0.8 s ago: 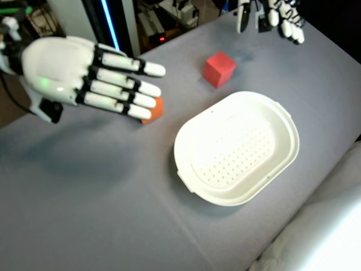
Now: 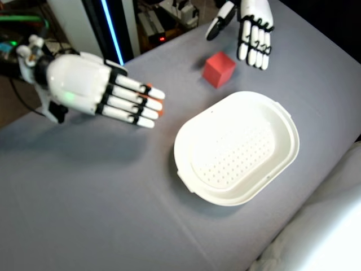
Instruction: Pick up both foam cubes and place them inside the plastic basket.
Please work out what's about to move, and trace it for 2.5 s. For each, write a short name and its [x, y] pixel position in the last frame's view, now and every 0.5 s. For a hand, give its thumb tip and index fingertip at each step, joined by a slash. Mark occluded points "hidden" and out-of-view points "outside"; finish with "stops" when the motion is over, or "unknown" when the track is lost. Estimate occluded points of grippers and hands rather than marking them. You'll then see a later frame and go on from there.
red foam cube: [219, 69] [219, 69] [224, 65] [237, 90] [250, 116] [251, 116]
orange foam cube: [147, 104] [147, 104] [153, 99] [189, 119] [226, 142] [235, 154]
left robot hand: [126, 73]/[164, 96] [136, 88]/[172, 111] [141, 90]/[174, 110] [174, 98]/[210, 125] [201, 100]/[243, 136] [184, 75]/[229, 113]
right robot hand: [209, 39]/[241, 59] [208, 58]/[230, 81] [216, 53]/[229, 78] [229, 73]/[259, 101] [243, 86]/[293, 115] [250, 57]/[309, 76]

